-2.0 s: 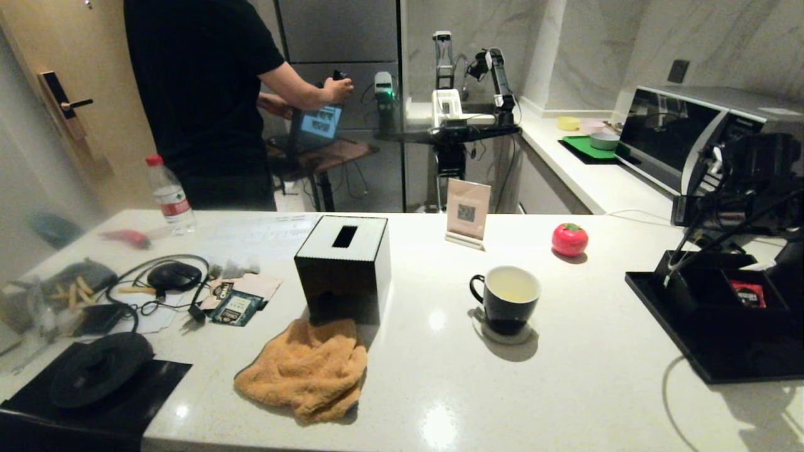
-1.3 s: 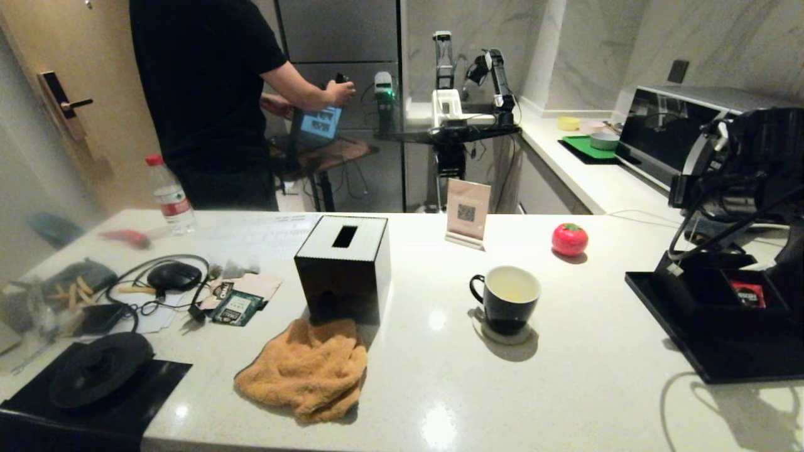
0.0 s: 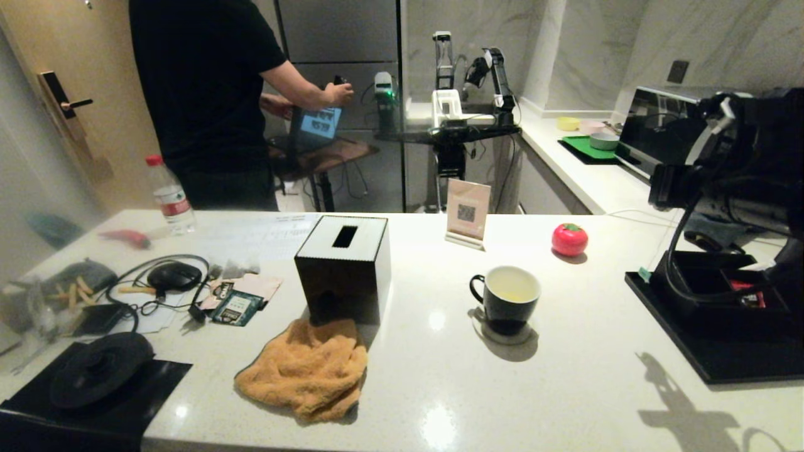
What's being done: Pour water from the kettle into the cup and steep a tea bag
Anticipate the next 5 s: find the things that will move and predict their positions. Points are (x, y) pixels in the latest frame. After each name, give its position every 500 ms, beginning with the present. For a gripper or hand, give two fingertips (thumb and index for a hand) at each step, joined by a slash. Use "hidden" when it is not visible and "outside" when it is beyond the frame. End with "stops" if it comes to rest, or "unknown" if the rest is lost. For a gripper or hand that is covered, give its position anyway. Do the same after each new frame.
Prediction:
tea bag with string and green tag: (675, 208) (669, 200) (651, 200) (633, 204) (618, 206) (613, 207) (611, 211) (608, 212) (613, 208) (617, 204) (621, 198)
hand on the left: (289, 104)/(297, 114) (290, 103)/(297, 112) (290, 104)/(298, 113) (281, 104)/(287, 114) (275, 105)/(281, 115) (275, 105)/(280, 115) (278, 102)/(283, 113) (287, 103)/(290, 112) (288, 104)/(294, 113) stops
hand on the right: (343, 84)/(353, 87) (345, 84)/(355, 87) (344, 83)/(354, 86) (337, 86)/(346, 84) (332, 91)/(341, 96) (331, 93)/(339, 100) (333, 100)/(339, 109) (337, 109)/(338, 119) (338, 111)/(341, 121) stops
robot's left gripper: outside outside outside outside outside outside outside outside outside (112, 438)/(114, 440) (182, 374)/(183, 375)
robot's right gripper: (654, 179)/(656, 179) (653, 172)/(655, 172) (632, 179)/(633, 179) (610, 182)/(612, 182) (594, 181)/(596, 181) (590, 184)/(591, 184) (588, 187)/(590, 187) (585, 188)/(586, 188) (587, 185)/(589, 185) (594, 181)/(595, 181) (598, 173)/(600, 173)

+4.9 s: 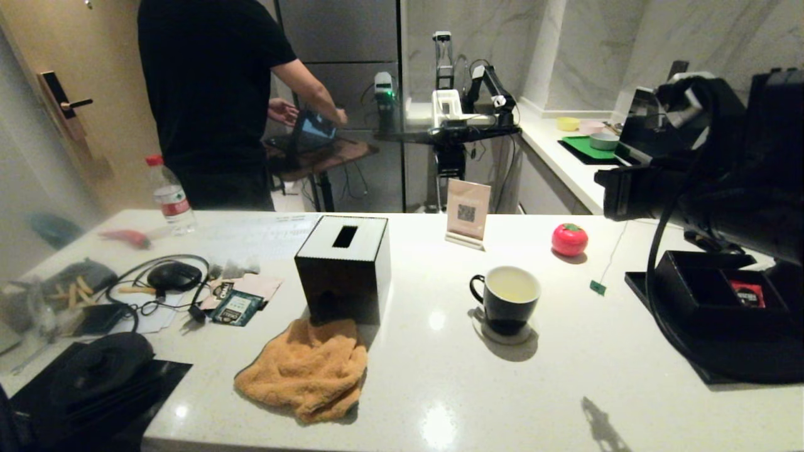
tea bag with string and green tag: (622, 200) (618, 188) (594, 179) (579, 179) (574, 181) (570, 182) (563, 180) (555, 180) (539, 186) (521, 197) (516, 199)
hand on the left: (291, 107)/(299, 116) (293, 107)/(300, 116) (293, 106)/(299, 115) (291, 104)/(298, 114) (284, 102)/(291, 113) (274, 105)/(282, 115) (270, 107)/(279, 117) (271, 107)/(280, 117) (272, 107)/(281, 117) (273, 107)/(281, 117) (279, 108)/(288, 118)
hand on the right: (343, 112)/(345, 123) (345, 112)/(348, 123) (345, 109)/(348, 120) (344, 102)/(347, 113) (336, 93)/(343, 100) (329, 88)/(339, 95) (329, 88)/(336, 99) (331, 93)/(334, 104) (336, 97)/(336, 107) (336, 95)/(339, 105) (347, 98)/(351, 108)
robot's left gripper: (169, 381)/(170, 382) (276, 349)/(277, 351) (362, 281)/(363, 283) (412, 259)/(413, 260) (443, 274)/(444, 274) (443, 275)/(471, 293) (449, 250)/(497, 280) (459, 256)/(516, 292) (463, 253)/(524, 292) stops
robot's right gripper: (599, 175)/(600, 174) (595, 164)/(597, 164) (578, 148)/(580, 148) (554, 156)/(556, 155) (552, 156)/(554, 155) (550, 156)/(551, 156) (540, 155)/(542, 154) (531, 152)/(532, 152) (516, 153)/(517, 153) (492, 166)/(493, 166) (486, 167)/(488, 166)

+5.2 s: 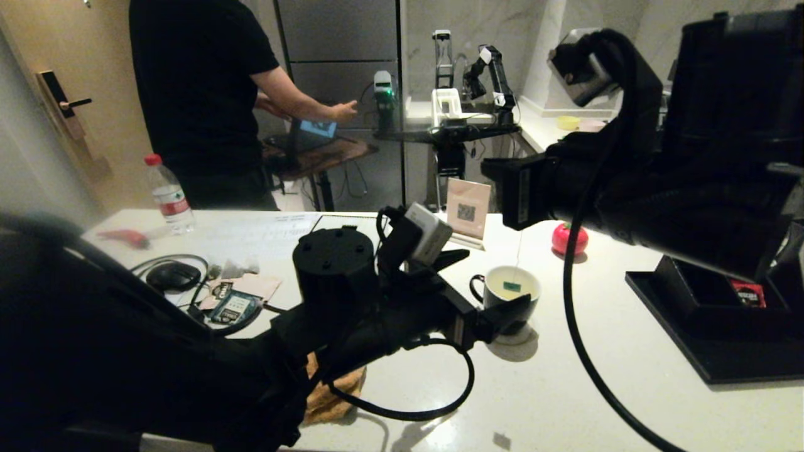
tea bag with string and green tag: (516, 198) (502, 188) (493, 195) (489, 203) (486, 211) (486, 212) (489, 219) (492, 225) (495, 232) (462, 322) (467, 335)
hand on the right: (354, 102)/(357, 112) (365, 109)/(369, 118) (368, 115)/(372, 124) (369, 117)/(372, 125) (369, 114)/(371, 123) (356, 99)/(365, 102) (345, 88)/(354, 89) (334, 76)/(343, 76) (323, 65)/(332, 64) (331, 86)/(340, 82) (332, 95)/(340, 94)
robot's left gripper: (465, 254)/(529, 293) (466, 252)/(531, 289) (467, 241)/(534, 277) (464, 246)/(530, 282) (470, 249)/(522, 279) (491, 261)/(493, 262) (489, 259)/(490, 260) stops
robot's right gripper: (487, 163)/(489, 163) (471, 149)/(473, 149) (455, 154)/(457, 154) (454, 165)/(455, 165) (453, 169)/(455, 169) (453, 171)/(455, 171) (455, 168)/(457, 168) (464, 177)/(466, 176) (477, 187)/(479, 186) (490, 209)/(492, 208) (501, 237)/(503, 236)

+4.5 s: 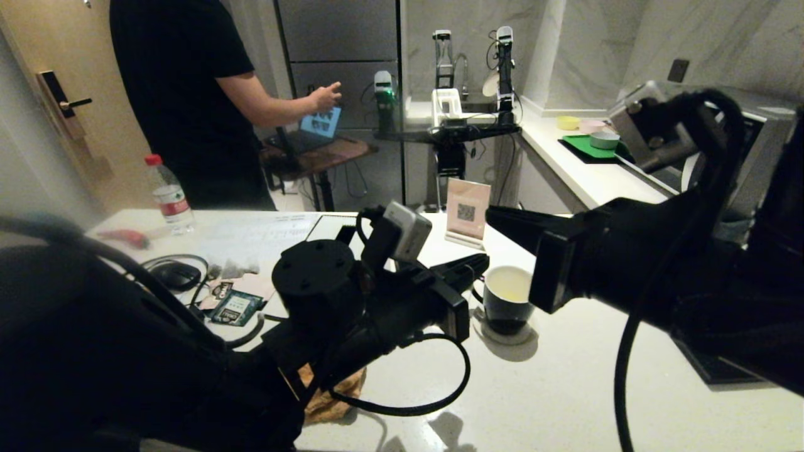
tea bag with string and green tag: (460, 328) (468, 335) (475, 343) (479, 348) (453, 331) (461, 334) (460, 335) (450, 331) (450, 328) (452, 326) (449, 321)
hand on the left: outside outside outside (271, 97)/(280, 107) (271, 97)/(280, 107) (271, 97)/(280, 107) (266, 108)/(274, 119) (275, 108)/(281, 120) (282, 108)/(290, 121) (289, 109)/(299, 121) (294, 110)/(304, 121)
hand on the right: (332, 88)/(340, 83) (332, 96)/(340, 94) (332, 103)/(339, 106) (332, 110)/(338, 117) (332, 110)/(338, 117) (331, 100)/(337, 107) (330, 85)/(338, 93) (344, 94)/(349, 99) (351, 103)/(356, 107) (357, 112)/(362, 115) (361, 116)/(366, 120)
robot's left gripper: (484, 257)/(486, 258) (484, 257)/(485, 258) (483, 258)/(485, 258) (479, 265)/(480, 266) (477, 267)/(479, 268) (477, 267)/(479, 268) (475, 265)/(477, 266) (475, 265)/(477, 266) (473, 266)/(474, 267) (473, 262)/(475, 263) (459, 243)/(461, 244)
robot's right gripper: (491, 211)/(493, 211) (502, 239)/(503, 238) (531, 254)/(533, 253) (571, 263)/(572, 262) (631, 247)/(633, 247) (680, 260)/(682, 260) outside outside outside outside outside

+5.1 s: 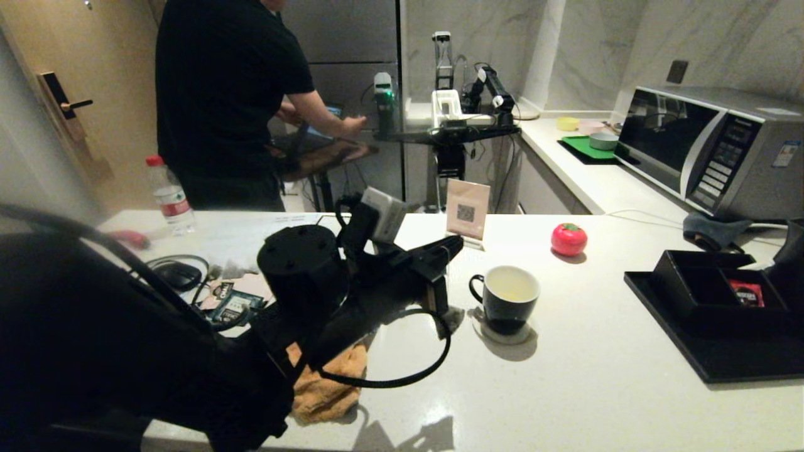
tea bag with string and green tag: (447, 319) (452, 312) (445, 285) (401, 252) (364, 225) (337, 214) (337, 211) (376, 213) (442, 238) (488, 268) (500, 276)
hand on the right: (362, 117)/(367, 121) (362, 118)/(367, 121) (361, 118)/(366, 121) (360, 118)/(365, 120) (359, 117)/(364, 119) (358, 108)/(364, 111) (356, 101)/(363, 102) (356, 97)/(364, 97) (353, 97)/(360, 97) (345, 93)/(352, 93) (334, 83)/(342, 88)
robot's left gripper: (458, 239)/(460, 240) (458, 230)/(460, 230) (447, 205)/(448, 205) (406, 181)/(407, 181) (373, 156)/(375, 156) (344, 148)/(345, 148) (335, 150)/(337, 150) (386, 140)/(388, 140) (462, 169)/(464, 169) (505, 206)/(507, 207) (526, 225)/(528, 225)

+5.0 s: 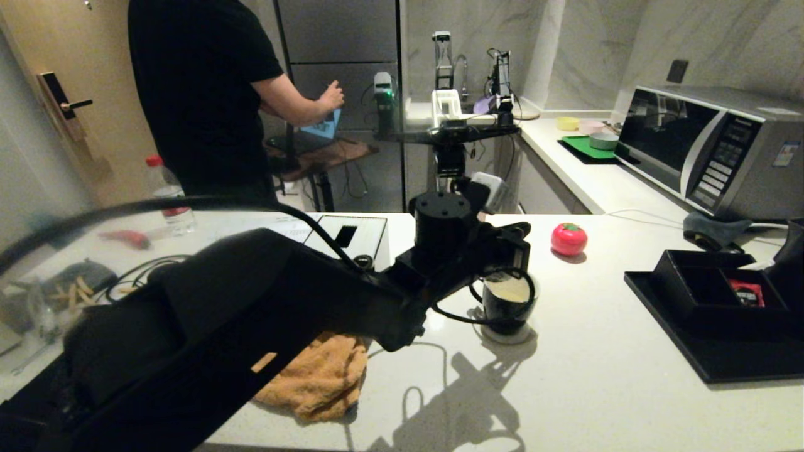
tea bag with string and green tag: (500, 276) (506, 290) (513, 304) (519, 303) (526, 290) (532, 283) (535, 301) (540, 304) (542, 285) (520, 281) (510, 294)
hand on the right: (334, 83)/(342, 88) (323, 80)/(332, 85) (312, 78)/(322, 83) (315, 79)/(325, 84) (327, 84)/(336, 88) (337, 89)/(346, 92) (340, 93)/(349, 96) (342, 95)/(350, 99) (342, 91)/(349, 94) stops
robot's left gripper: (526, 225)/(528, 225) (533, 248)/(534, 248) (534, 264)/(536, 265) (537, 264)/(539, 264) (552, 229)/(553, 230) (548, 220)/(550, 221) (537, 247)/(539, 248) (538, 247)/(540, 247) (544, 220)/(546, 221) (538, 222)/(539, 223) (532, 240)/(534, 240)

